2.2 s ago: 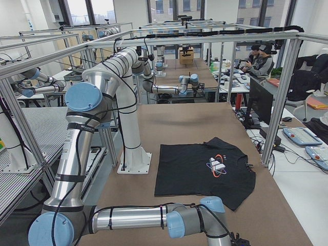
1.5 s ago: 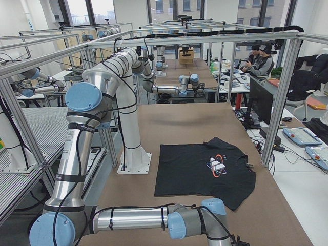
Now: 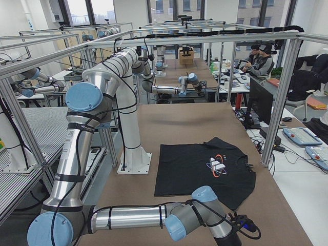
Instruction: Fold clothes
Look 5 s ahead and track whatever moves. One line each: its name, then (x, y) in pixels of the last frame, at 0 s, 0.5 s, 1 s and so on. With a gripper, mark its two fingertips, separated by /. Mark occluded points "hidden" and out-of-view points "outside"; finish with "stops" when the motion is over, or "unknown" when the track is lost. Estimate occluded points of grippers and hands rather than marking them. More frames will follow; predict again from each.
left gripper: (200, 97)/(200, 95) (203, 98)/(202, 97) (207, 103)/(207, 101) (213, 113)/(212, 111) (217, 128)/(216, 126) (218, 136)/(217, 134) (216, 138)/(215, 136) (216, 138)/(215, 136) (215, 137)/(215, 136) (216, 139)/(216, 138) (217, 143)/(217, 142)

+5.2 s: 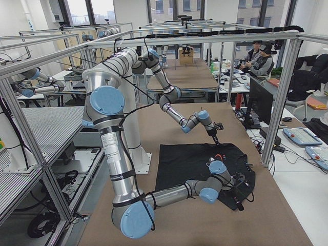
right gripper: (242, 211)/(240, 209) (241, 211)/(239, 209) (240, 211)/(238, 209) (240, 211)/(238, 208) (239, 211)/(237, 208) (236, 211)/(234, 208) (234, 211)/(233, 209) (233, 211)/(233, 210) (232, 202)/(232, 201) (231, 193)/(231, 192) (229, 186)/(228, 185)

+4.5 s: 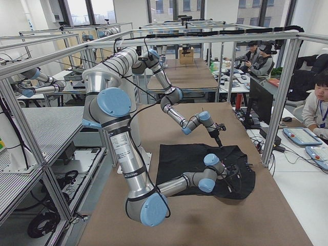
left gripper: (221, 149)/(221, 147) (221, 149)/(221, 147) (221, 149)/(221, 147) (218, 147)/(217, 145) (212, 144)/(211, 142) (204, 142)/(203, 140) (188, 143)/(187, 141) (172, 143)/(172, 141) (162, 144)/(162, 142) stops
right gripper: (231, 193)/(231, 192) (229, 186)/(228, 185) (227, 180)/(226, 179) (222, 177)/(221, 175) (215, 175)/(213, 173) (205, 176)/(203, 174) (187, 180)/(184, 179) (169, 185)/(166, 184) (158, 187)/(155, 187) stops

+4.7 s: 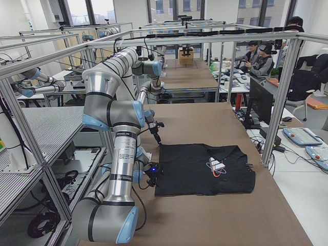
left gripper: (160, 146)/(160, 144) (160, 146)/(160, 144) (160, 146)/(160, 144) (160, 146)/(160, 145) (160, 146)/(160, 145) (160, 146)/(160, 145) (160, 145)/(160, 144) (160, 144)/(160, 143) (160, 143)/(160, 142) (163, 140)/(163, 139) (168, 135)/(168, 134)
right gripper: (157, 187)/(154, 186) (156, 189)/(153, 188) (155, 191)/(152, 190) (154, 193)/(151, 193) (155, 194)/(153, 194) (156, 195)/(155, 194) (157, 195)/(156, 194) (157, 194)/(156, 193) (158, 193)/(157, 192) (161, 188)/(160, 187) (167, 179)/(166, 178)

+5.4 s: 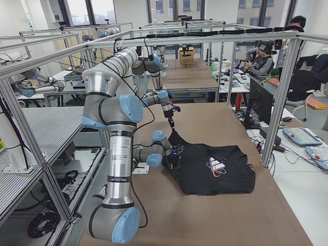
black printed T-shirt: (209, 167) (206, 163) (195, 164) (182, 166) (185, 166) (190, 166) (194, 166) (197, 167) stops
left gripper: (173, 130)/(173, 129) (165, 127)/(165, 126) (161, 126)/(161, 125) (157, 126)/(157, 125) (169, 125)/(169, 124) (184, 123)/(183, 122) (196, 125)/(196, 124) (205, 135)/(205, 134) (210, 139)/(209, 138) (206, 136)/(206, 134) (196, 135)/(196, 133)
right gripper: (172, 171)/(171, 170) (160, 166)/(159, 165) (148, 164)/(147, 164) (135, 164)/(134, 163) (153, 166)/(151, 165) (172, 168)/(171, 168) (189, 172)/(188, 172) (200, 180)/(198, 180) (209, 184)/(207, 183) (213, 180)/(211, 180) (212, 178)/(209, 178)

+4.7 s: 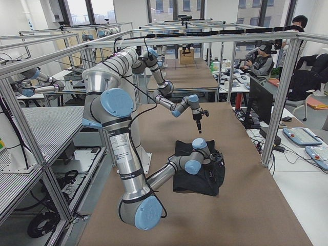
black printed T-shirt: (198, 168) (198, 168) (198, 168) (198, 168) (198, 168) (199, 167) (204, 162) (208, 162) (212, 162) (216, 161) (216, 161)
left gripper: (200, 133)/(200, 131) (193, 137)/(193, 135) (186, 141)/(186, 139) (178, 144)/(178, 142) (178, 144)/(178, 142) (179, 142)/(179, 141) (202, 136)/(202, 135) (212, 137)/(212, 136) (222, 138)/(221, 136) (232, 138)/(231, 136) (227, 135)/(227, 133)
right gripper: (213, 177)/(210, 177) (211, 178)/(209, 178) (210, 178)/(207, 178) (208, 179)/(206, 179) (208, 179)/(206, 179) (208, 179)/(206, 179) (208, 179)/(206, 179) (208, 179)/(206, 179) (208, 179)/(206, 179) (208, 179)/(205, 179) (201, 176)/(199, 176)

